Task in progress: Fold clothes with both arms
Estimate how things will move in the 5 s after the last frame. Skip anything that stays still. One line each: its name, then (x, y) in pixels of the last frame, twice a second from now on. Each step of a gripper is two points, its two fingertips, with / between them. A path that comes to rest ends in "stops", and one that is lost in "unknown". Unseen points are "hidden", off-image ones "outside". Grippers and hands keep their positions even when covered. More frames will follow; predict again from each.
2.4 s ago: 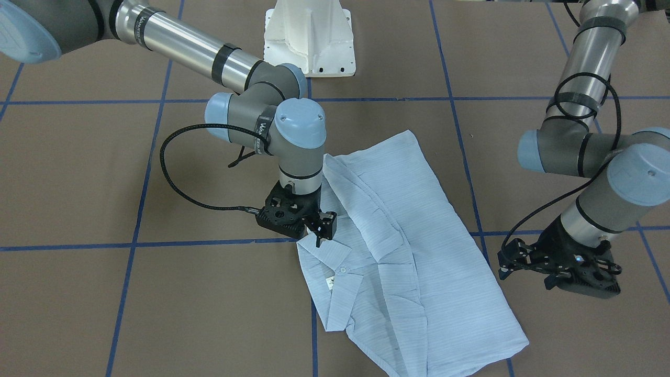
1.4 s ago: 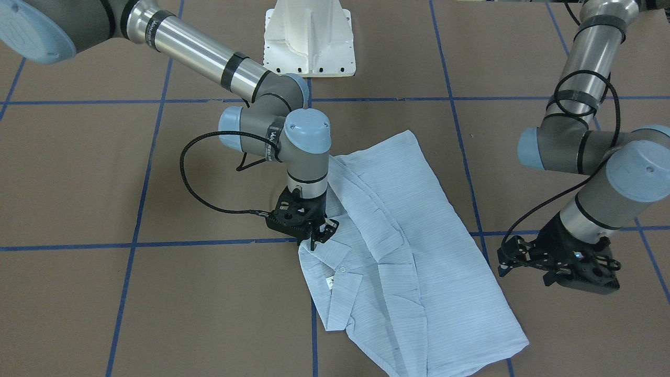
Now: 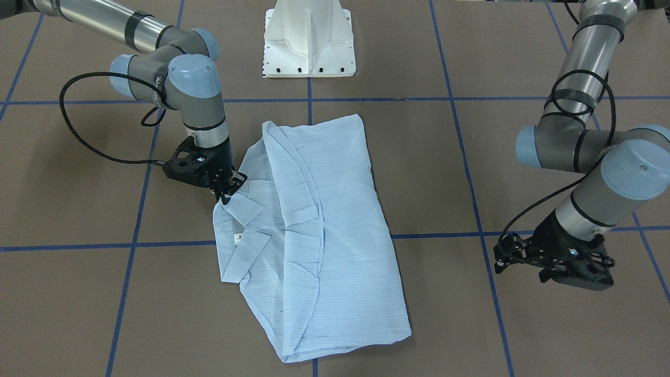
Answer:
robot's left gripper: (539, 279)/(498, 270) (539, 278)/(498, 269) (540, 276)/(499, 267) (539, 276)/(498, 267) (539, 276)/(498, 267) (539, 275)/(498, 266) (537, 275)/(496, 266) (533, 274)/(493, 265) (532, 273)/(492, 264) (530, 273)/(490, 263) (491, 231)/(454, 223)
robot's right gripper: (226, 203)/(223, 202) (235, 196)/(206, 190) (289, 207)/(249, 202) (324, 211)/(287, 209) (327, 209)/(292, 208) (323, 211)/(289, 210) (312, 213)/(279, 214) (285, 220)/(250, 222) (210, 220)/(171, 225) (187, 209)/(144, 215) (215, 190)/(173, 195)

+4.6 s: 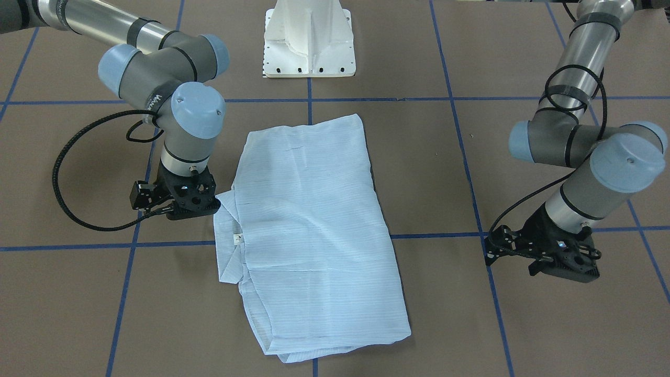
robot's left gripper: (528, 271)/(488, 262) (485, 224)/(449, 215) (415, 160)/(383, 156) (380, 133)/(349, 133) (366, 126)/(345, 127) (362, 121)/(342, 122) (351, 122)/(351, 122) (356, 122)/(348, 122) (369, 124)/(343, 125) (367, 125)/(344, 126) (363, 127)/(347, 128)
robot's right gripper: (191, 208)/(148, 214) (215, 187)/(173, 192) (211, 175)/(173, 177) stops

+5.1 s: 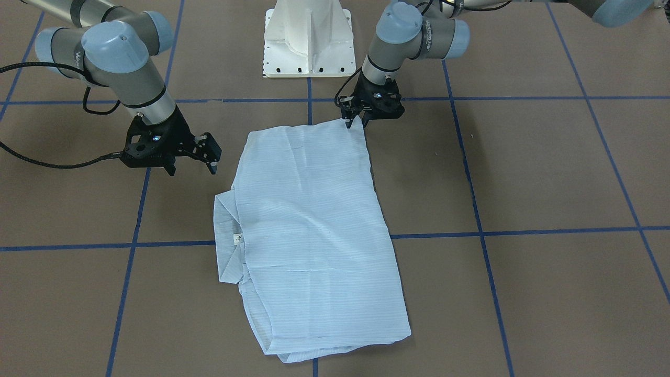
light blue shirt: (312, 239) (312, 239) (312, 239) (312, 239) (312, 239) (312, 239) (312, 239) (312, 239) (312, 239) (312, 239) (309, 222)
robot's left gripper: (362, 127)/(347, 128) (355, 127)/(353, 127) (353, 126)/(353, 126) (351, 124)/(351, 124) (349, 124)/(349, 124) stops
robot's right gripper: (214, 172)/(176, 173) (219, 169)/(182, 168) (244, 144)/(215, 134) (273, 130)/(250, 116) (277, 133)/(260, 117) (278, 136)/(262, 122) (280, 142)/(264, 128) (279, 143)/(265, 131) (277, 141)/(272, 137) stops

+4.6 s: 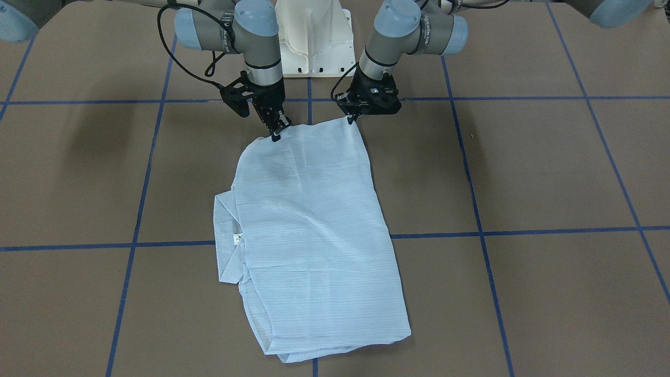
light blue shirt: (312, 239) (309, 220) (306, 201) (299, 168) (299, 181) (299, 199) (299, 207) (299, 211) (299, 214) stops
robot's left gripper: (350, 124)/(350, 124) (347, 119)/(347, 119) (340, 90)/(340, 90) (341, 58)/(341, 58) (345, 93)/(345, 93) (363, 152)/(362, 152) (362, 209)/(361, 209) (361, 240)/(360, 240) (363, 252)/(363, 252) (378, 253)/(362, 254) (420, 241)/(379, 234)
robot's right gripper: (276, 140)/(275, 140) (278, 135)/(278, 135) (278, 88)/(278, 87) (273, 60)/(273, 60) (276, 102)/(275, 101) (277, 150)/(277, 150) (282, 200)/(281, 200) (279, 229)/(278, 229) (273, 239)/(272, 238) (280, 245)/(268, 239) (299, 239)/(264, 225)

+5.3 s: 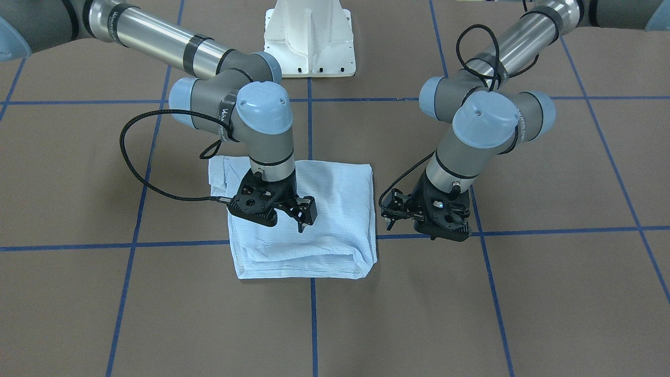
robot's left gripper: (430, 238)/(390, 229) (434, 237)/(394, 228) (432, 235)/(393, 226) (427, 230)/(387, 221) (424, 228)/(384, 218) (426, 226)/(386, 217) (408, 212)/(370, 206) (385, 193)/(351, 190) (366, 189)/(357, 189) (362, 187)/(358, 187) (369, 186)/(369, 186)
robot's right gripper: (300, 229)/(263, 217) (275, 192)/(238, 182) (261, 170)/(226, 161) (254, 167)/(219, 160) (253, 167)/(219, 161) (256, 168)/(221, 163) (249, 177)/(210, 172) (239, 182)/(198, 177) stops

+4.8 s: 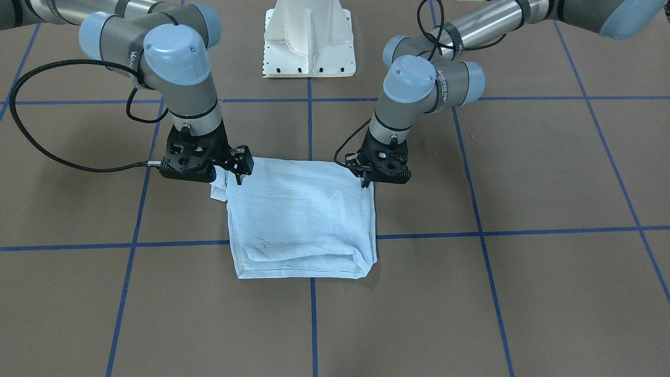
robot's left gripper: (364, 186)/(364, 186) (378, 185)/(377, 185) (391, 177)/(373, 175) (460, 164)/(420, 155) (588, 162)/(542, 149) outside/(638, 127) outside outside/(668, 102) outside/(663, 99) stops
robot's right gripper: (239, 182)/(197, 177) (238, 181)/(197, 177) (234, 182)/(192, 178) (154, 195)/(104, 197) outside outside outside stops

